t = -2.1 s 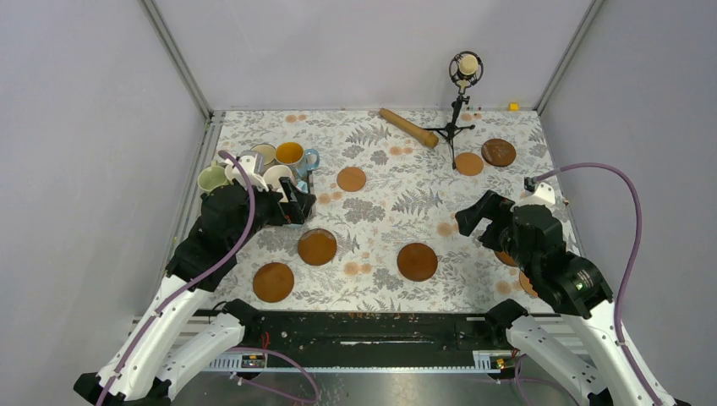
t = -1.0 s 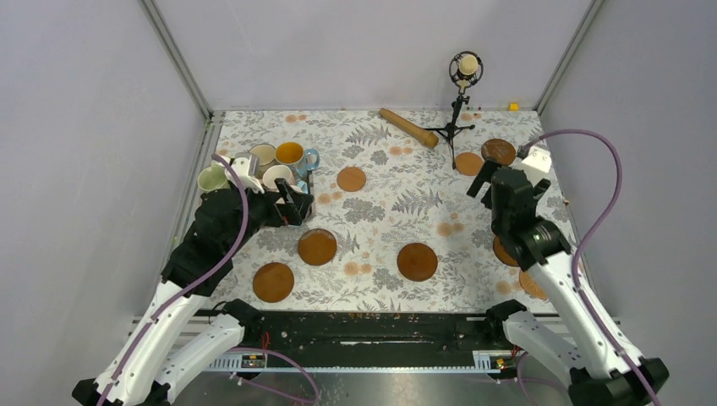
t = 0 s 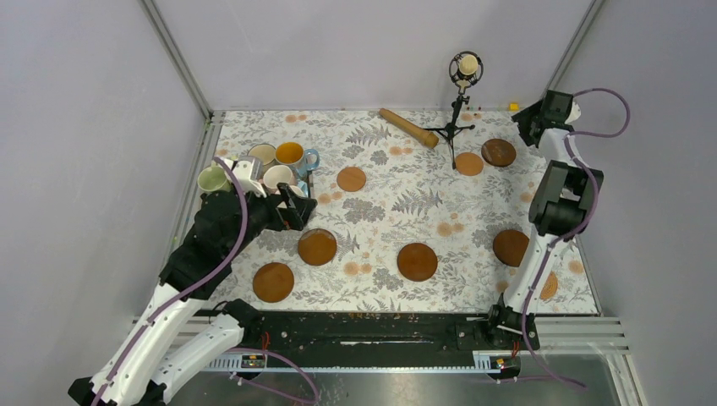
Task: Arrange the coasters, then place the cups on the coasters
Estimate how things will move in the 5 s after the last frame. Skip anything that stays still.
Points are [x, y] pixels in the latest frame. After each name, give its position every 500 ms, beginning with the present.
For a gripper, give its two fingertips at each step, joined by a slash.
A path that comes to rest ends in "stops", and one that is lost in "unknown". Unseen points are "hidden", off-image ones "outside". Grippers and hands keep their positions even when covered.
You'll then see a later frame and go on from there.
dark brown wooden coaster: [499, 153] [499, 155] [499, 158] [502, 167] [506, 179] [511, 190] [511, 191] [511, 191] [506, 194] stops
robot's right gripper: [514, 118]/[521, 132] [503, 118]/[506, 129] [498, 127]/[501, 139] [491, 145]/[495, 157] [483, 173]/[488, 184] [501, 151]/[513, 167] [500, 169]/[516, 184] [494, 181]/[508, 193] [485, 184]/[496, 197] [512, 158]/[528, 168] [515, 177]/[530, 187]

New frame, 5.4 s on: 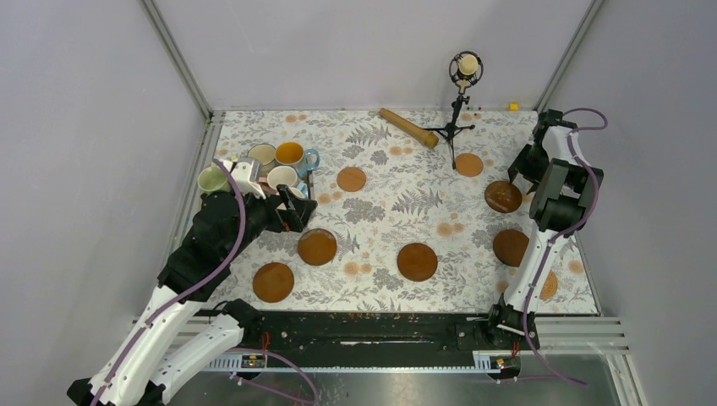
dark brown wooden coaster: [503, 196] [484, 204] [466, 212] [449, 216] stops
robot's right gripper: [513, 183]/[528, 193] [509, 193]/[519, 198] [475, 202]/[486, 206] [450, 199]/[460, 204] [469, 149]/[476, 156] [466, 146]/[470, 155] [466, 152]/[470, 160] [467, 164]/[471, 172] [470, 154]/[473, 162] [467, 142]/[469, 150] [468, 139]/[469, 146]

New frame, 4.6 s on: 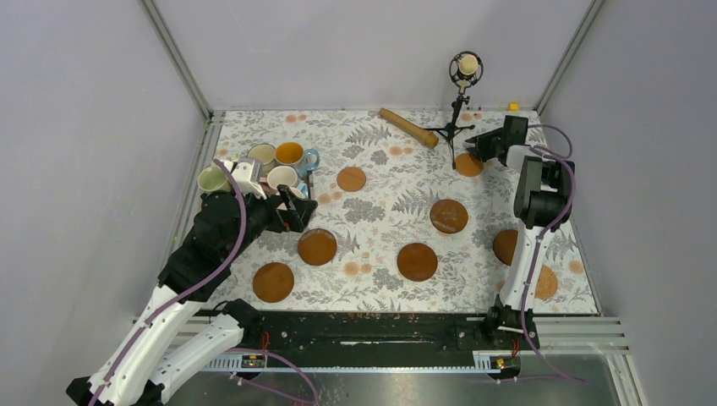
dark brown wooden coaster: [449, 216] [449, 216] [449, 216] [449, 216] [449, 216] [449, 216] [449, 216] [449, 216] [449, 216] [445, 217] [428, 217]
small light orange coaster: [468, 164] [469, 167] [470, 171] [472, 183] [475, 194] [477, 204] stops
robot's right gripper: [468, 140]/[469, 147] [467, 141]/[468, 148] [467, 152]/[470, 158] [467, 174]/[470, 181] [466, 182]/[472, 191] [480, 184]/[494, 197] [485, 183]/[499, 193] [485, 196]/[501, 202] [477, 199]/[493, 203] [459, 206]/[472, 211] [434, 213]/[444, 218]

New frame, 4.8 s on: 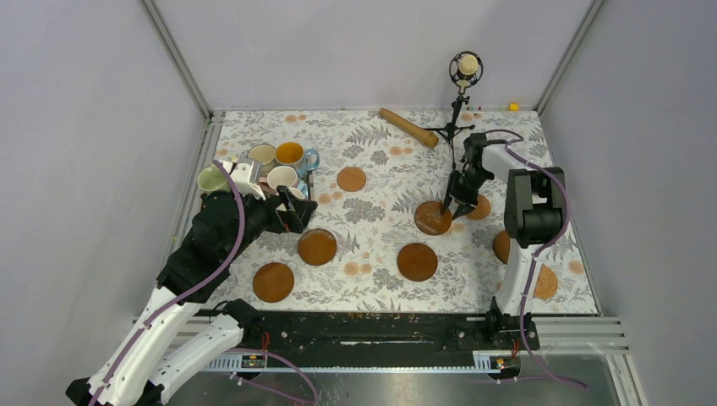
robot's right gripper: [442, 213]/[453, 217] [435, 198]/[449, 205] [479, 166]/[494, 169] [489, 187]/[504, 186] [486, 194]/[501, 192] [481, 199]/[496, 194] [453, 208]/[467, 208] [438, 216]/[451, 219] [437, 211]/[452, 217] [489, 212]/[510, 230] [531, 248]/[542, 269]

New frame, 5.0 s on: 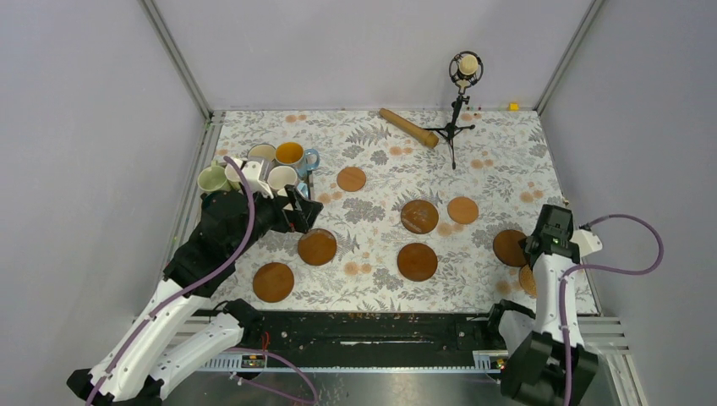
dark brown wooden coaster: [513, 248] [513, 248] [513, 248] [511, 244] [503, 233] [495, 222] stops
tan woven coaster: [539, 280] [539, 280] [539, 280] [536, 275] [527, 264] [515, 255] [493, 254] [465, 256] stops
robot's left gripper: [291, 199]/[321, 204] [291, 199]/[322, 204] [291, 199]/[322, 204] [291, 199]/[321, 204] [290, 198]/[320, 204] [289, 198]/[320, 204] [290, 199]/[320, 204] [289, 199]/[319, 204] [291, 199]/[321, 203] [268, 216]/[299, 206] [264, 250]/[276, 238]
robot's right gripper: [531, 252]/[542, 273] [536, 264]/[543, 284] [537, 268]/[542, 285] [535, 270]/[540, 284] [523, 254]/[526, 264] [514, 247]/[516, 257] [489, 245]/[492, 254] [460, 251]/[465, 260] [453, 238]/[461, 246] [436, 239]/[446, 245] [437, 243]/[447, 247]

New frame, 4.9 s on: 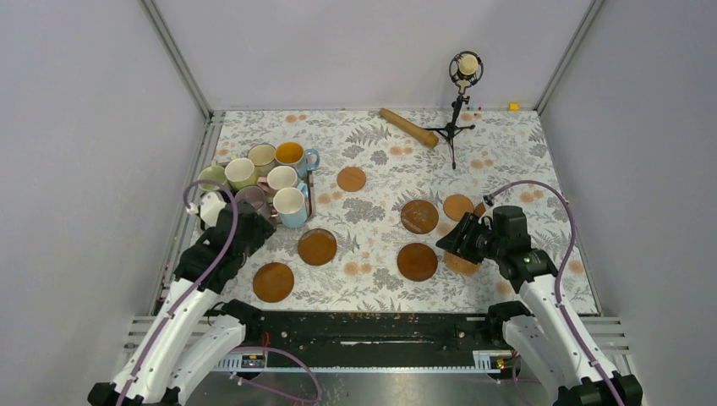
dark brown wooden coaster: [317, 247] [317, 247] [317, 247] [317, 247] [325, 245] [340, 242] [346, 241] stops
light blue mug with white interior: [291, 206] [291, 206] [291, 206] [291, 206] [291, 206] [300, 203] stops
robot's left gripper: [250, 241]/[269, 224] [284, 245]/[287, 241] [289, 244]/[293, 239] [289, 248]/[294, 242] [301, 246]/[305, 243] [320, 248]/[325, 245] [330, 253]/[335, 251] [322, 249]/[327, 246] [321, 243]/[326, 240] [308, 249]/[317, 243] [252, 280]/[269, 261]

